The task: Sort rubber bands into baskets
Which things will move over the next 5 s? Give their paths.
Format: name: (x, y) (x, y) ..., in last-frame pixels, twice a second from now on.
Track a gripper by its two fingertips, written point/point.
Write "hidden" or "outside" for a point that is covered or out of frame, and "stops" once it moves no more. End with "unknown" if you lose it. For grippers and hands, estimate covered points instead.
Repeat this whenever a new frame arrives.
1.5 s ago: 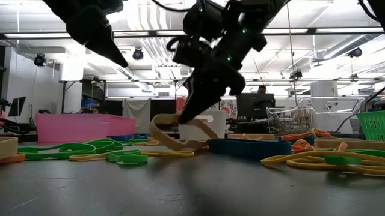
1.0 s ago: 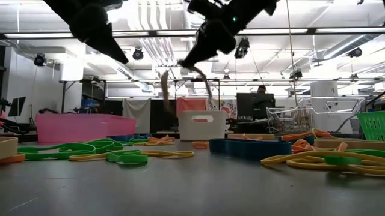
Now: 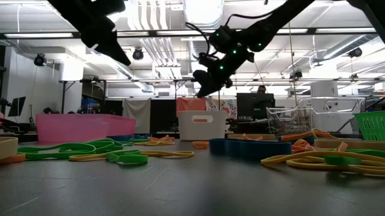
small orange rubber band: (156, 140) (156, 140) (156, 140) (156, 140) (156, 140) (156, 140) (156, 140) (150, 122) (139, 91) (116, 92) (99, 106)
left gripper: (131, 64)/(128, 65) (141, 69)/(136, 72) (151, 74)/(145, 78) (159, 91)/(149, 96) (165, 113)/(153, 116) (168, 130)/(155, 131) (167, 138)/(159, 139) (159, 121)/(154, 121) (145, 88)/(142, 89) (122, 89)/(119, 90) (112, 98)/(107, 99)
right gripper: (193, 74)/(198, 97) (204, 62)/(208, 78) (216, 50)/(219, 59) (221, 42)/(225, 50) (222, 43)/(226, 50) (224, 46)/(228, 53) (225, 47)/(229, 54) (224, 46)/(228, 53) (224, 46)/(228, 52) (223, 49)/(227, 53) (223, 53)/(227, 57)

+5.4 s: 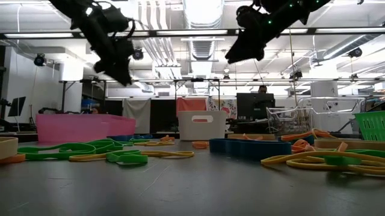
wide blue rubber band: (290, 140) (290, 140) (290, 140) (290, 140) (284, 135) (252, 112) (220, 89) (199, 81) (181, 76) (170, 77) (128, 61)
left gripper: (132, 83)/(125, 86) (137, 65)/(131, 67) (137, 48)/(132, 52) (118, 43)/(118, 54) (121, 45)/(120, 56) (134, 42)/(133, 54) (148, 40)/(145, 52) (158, 43)/(156, 56) (167, 46)/(165, 62) (171, 54)/(169, 63) (127, 40)/(123, 44)
right gripper: (225, 57)/(229, 64) (257, 90)/(262, 93) (282, 119)/(288, 120) (277, 131)/(285, 131) (272, 133)/(278, 132) (243, 98)/(247, 100) (214, 64)/(217, 67) (194, 52)/(196, 56) (176, 47)/(178, 51) (171, 49)/(173, 53) (177, 62)/(180, 66)

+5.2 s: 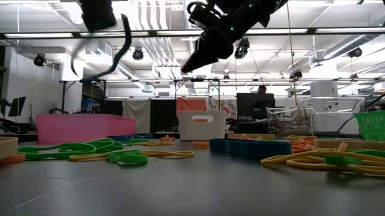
left gripper: (97, 29)/(93, 32) outside outside outside (55, 23)/(52, 25) (104, 37)/(102, 40) (129, 48)/(126, 51) (138, 57)/(136, 60) (141, 60)/(139, 63) stops
right gripper: (181, 70)/(183, 73) (187, 77)/(190, 80) (189, 80)/(192, 83) (192, 83)/(194, 86) (218, 91)/(220, 93) (252, 111)/(256, 110) (261, 125)/(265, 125) (265, 135)/(269, 135) (263, 141)/(268, 141) (263, 139)/(267, 139) outside

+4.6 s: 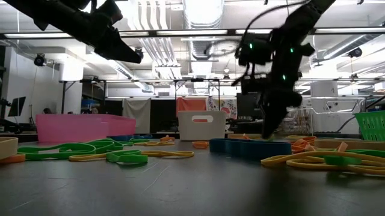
thin yellow rubber band: (153, 143) (153, 143) (153, 143) (153, 143) (153, 143) (153, 143) (154, 143) (154, 143) (155, 135) (159, 97) (163, 93)
left gripper: (141, 60)/(139, 63) (141, 60)/(139, 63) (141, 60)/(139, 63) (141, 60)/(139, 63) (146, 81)/(144, 84) (152, 107)/(149, 111) (157, 130)/(154, 134) (157, 136)/(154, 139) (161, 129)/(157, 131) (173, 77)/(171, 79) (175, 67)/(173, 70)
right gripper: (263, 138)/(267, 139) outside outside outside outside outside (240, 53)/(243, 58) (240, 54)/(243, 59) (236, 56)/(238, 62) (209, 63)/(212, 69) (179, 79)/(185, 84)

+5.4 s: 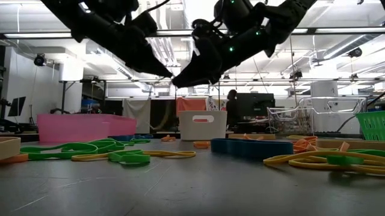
thin yellow rubber band: (162, 103) (164, 104) (166, 105) (207, 88) (267, 96) (291, 111) (288, 117) (286, 123) stops
left gripper: (173, 75)/(171, 77) (174, 74)/(171, 77) (174, 74)/(171, 76) (173, 69)/(171, 73) (173, 66)/(171, 72) (172, 67)/(170, 73) (172, 68)/(170, 74) (171, 69)/(169, 75) (170, 71)/(168, 76) (169, 74)/(167, 78) (168, 74)/(167, 78)
right gripper: (171, 81)/(178, 88) (173, 82)/(178, 87) (174, 82)/(178, 87) (214, 66)/(217, 68) (266, 75)/(269, 75) (280, 89)/(285, 89) (269, 93)/(274, 94) (257, 98)/(264, 100) (249, 111)/(256, 112) (244, 129)/(251, 130) (245, 138)/(251, 138)

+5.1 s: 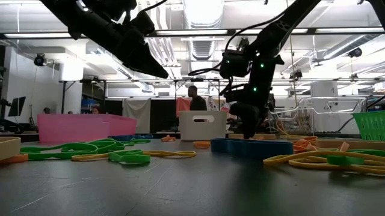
tangled orange rubber bands: (252, 139) (252, 136) (250, 126) (236, 111) (213, 96) (205, 83) (201, 82) (197, 86) (192, 79) (192, 83) (192, 86)
left gripper: (168, 74)/(167, 78) (169, 74)/(167, 78) (169, 74)/(167, 78) (176, 74)/(175, 79) (193, 74)/(196, 81) (200, 81)/(199, 88) (199, 85)/(197, 89) (196, 86)/(194, 89) (191, 74)/(189, 78) (188, 78)/(186, 82) (186, 81)/(184, 85)
right gripper: (245, 140)/(251, 139) (248, 136)/(252, 136) (248, 121)/(252, 121) (233, 101)/(236, 103) (209, 83)/(212, 86) (203, 71)/(205, 75) (205, 73)/(208, 76) (214, 80)/(217, 85) (201, 76)/(204, 83) (207, 83)/(210, 87) (212, 88)/(215, 91)

